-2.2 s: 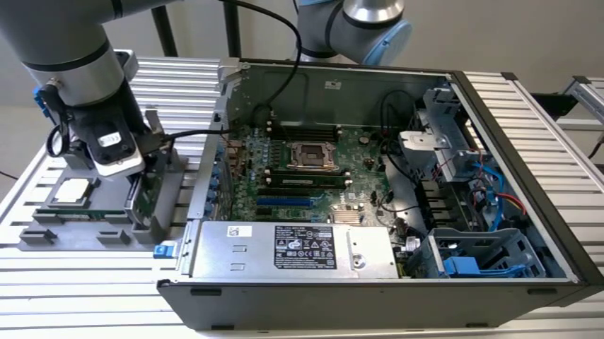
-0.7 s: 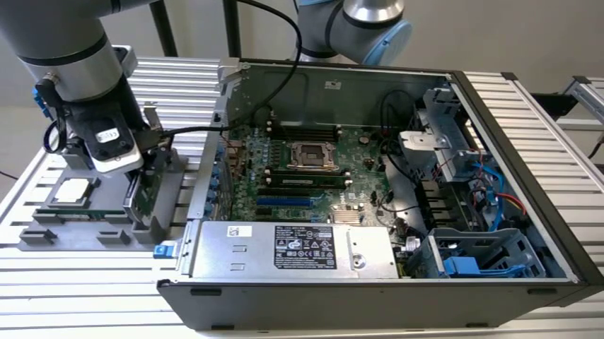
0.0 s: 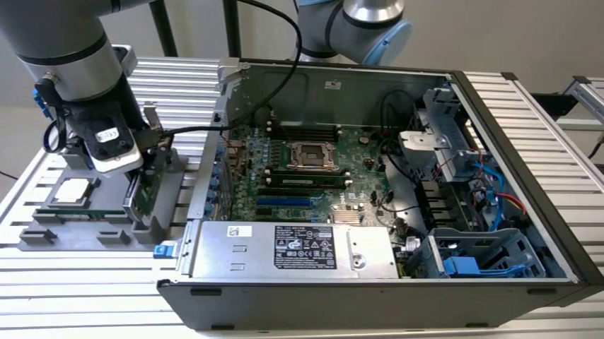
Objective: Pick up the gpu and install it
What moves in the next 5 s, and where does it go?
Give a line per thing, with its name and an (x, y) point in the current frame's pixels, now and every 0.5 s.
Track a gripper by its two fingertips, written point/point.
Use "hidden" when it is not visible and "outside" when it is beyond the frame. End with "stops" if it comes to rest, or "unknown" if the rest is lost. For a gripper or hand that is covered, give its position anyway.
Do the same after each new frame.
green graphics card: (145, 178) (145, 177) (144, 175) (144, 173) (143, 172) (142, 170) (142, 169) (141, 168) (140, 166) stops
black two-finger gripper: (140, 177)/(148, 177) (139, 176)/(148, 176) (138, 174)/(147, 175) (137, 173)/(146, 173) (136, 171)/(146, 171) (136, 169)/(145, 170) (135, 168)/(144, 169) (134, 167)/(144, 168) (133, 165)/(143, 166) stops

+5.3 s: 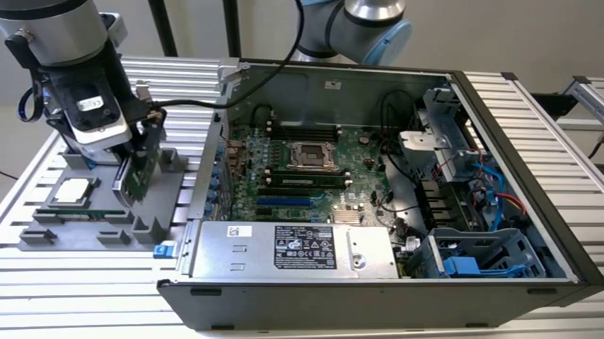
green graphics card: (139, 162) (138, 161) (137, 160) (137, 158) (136, 157) (135, 155) (134, 153) (133, 152) (132, 150) stops
black two-finger gripper: (131, 161)/(141, 162) (130, 160)/(140, 161) (130, 159)/(139, 160) (129, 157)/(139, 158) (128, 156)/(138, 157) (127, 154)/(137, 155) (126, 152)/(136, 153) (125, 150)/(135, 151) (124, 148)/(135, 149) stops

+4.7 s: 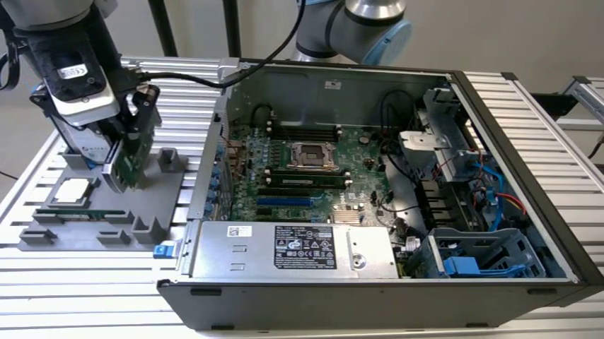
green graphics card: (131, 148) (130, 147) (130, 146) (129, 144) (129, 143) (129, 142) (128, 142) (127, 141) (127, 140) stops
black two-finger gripper: (124, 146)/(134, 147) (123, 145)/(133, 146) (122, 144)/(132, 145) (121, 142)/(132, 143) (121, 141)/(131, 142) (121, 141)/(131, 142) (120, 140)/(131, 141) (120, 139)/(130, 140) (119, 138)/(130, 139) stops

